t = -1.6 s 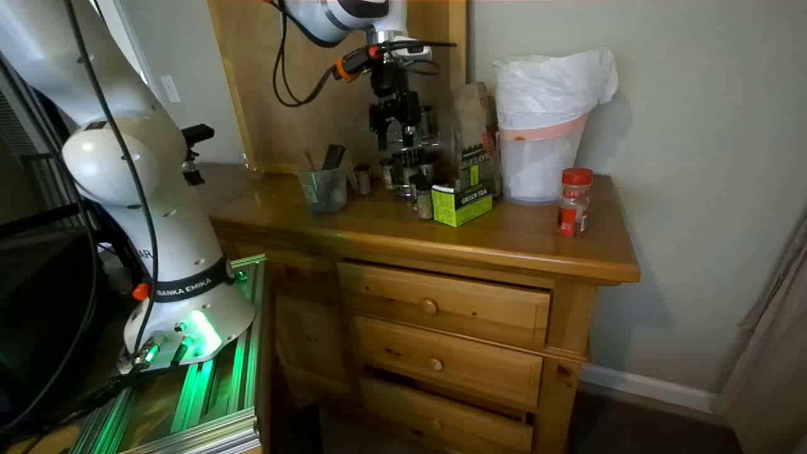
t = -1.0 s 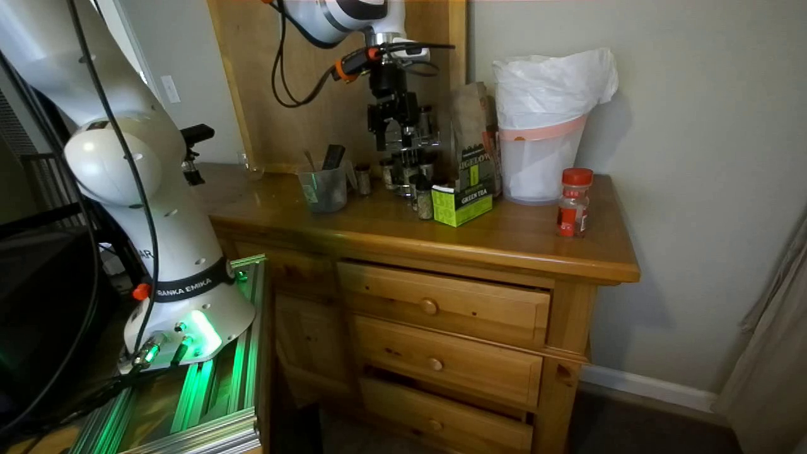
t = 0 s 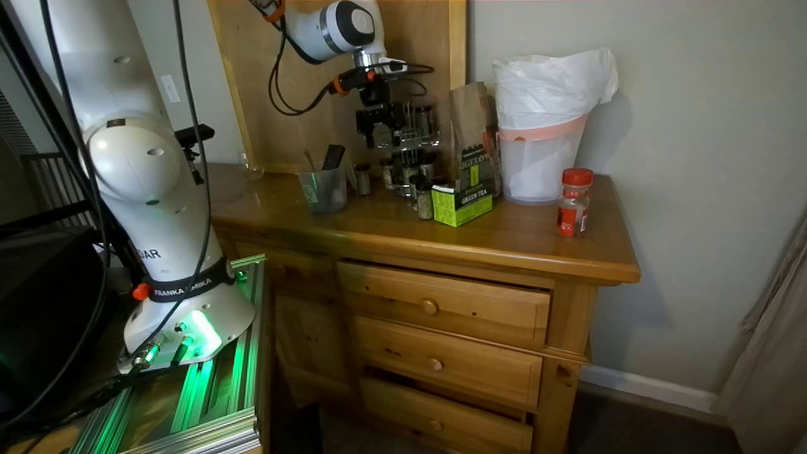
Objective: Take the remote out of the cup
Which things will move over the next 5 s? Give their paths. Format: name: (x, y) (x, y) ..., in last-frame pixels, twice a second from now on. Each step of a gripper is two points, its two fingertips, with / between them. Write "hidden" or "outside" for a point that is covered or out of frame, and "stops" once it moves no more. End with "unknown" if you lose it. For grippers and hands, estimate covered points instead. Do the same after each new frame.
black remote control: (328, 175) (328, 175) (328, 175) (328, 175) (328, 175) (328, 175) (328, 175) (330, 174) (330, 159) (330, 137) (329, 115)
gripper: (397, 146)/(373, 149) (379, 140)/(353, 142) (355, 140)/(327, 144) (354, 143)/(328, 142) (343, 143)/(317, 142) (344, 154)/(319, 152) (348, 156)/(327, 155) (346, 158)/(332, 157) (346, 141)/(332, 141) (342, 109)/(328, 111) (337, 82)/(324, 87)

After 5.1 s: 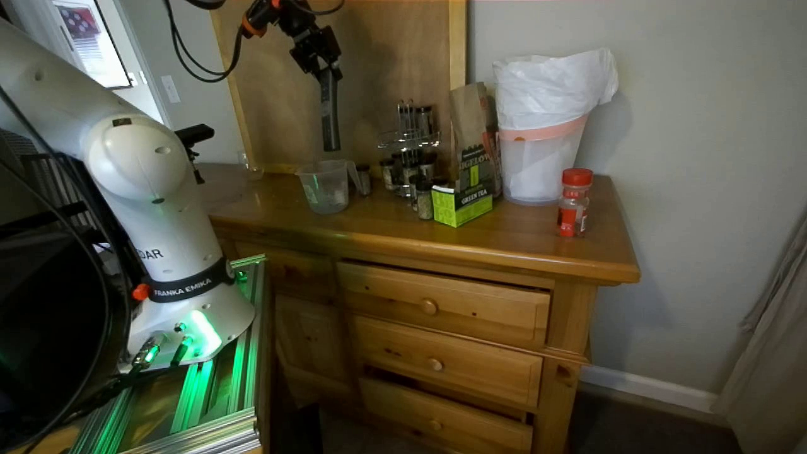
black remote control: (329, 110) (331, 129) (334, 152) (336, 179) (334, 192) (335, 200) (336, 207) (339, 213) (339, 217) (352, 207) (362, 204)
gripper: (340, 79)/(328, 85) (342, 93)/(330, 99) (353, 124)/(340, 128) (357, 159)/(349, 157) (356, 165)/(350, 161) (361, 181)/(364, 173) (359, 190)/(365, 181) (361, 203)/(372, 192) (361, 207)/(373, 196) (369, 208)/(384, 195) (380, 204)/(394, 191)

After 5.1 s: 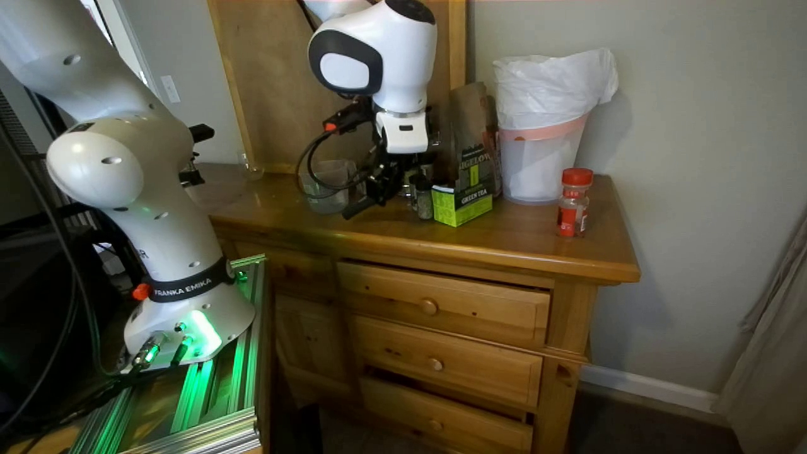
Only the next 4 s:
black remote control: (363, 204) (375, 206) (387, 209) (399, 211) (400, 215) (402, 217) stops
gripper: (381, 206)/(395, 193) (386, 210)/(399, 197) (395, 219)/(412, 205) (406, 228)/(425, 215) (406, 230)/(423, 219) (406, 232)/(423, 221) (407, 234)/(423, 224) (407, 235)/(431, 220) (408, 227)/(434, 208)

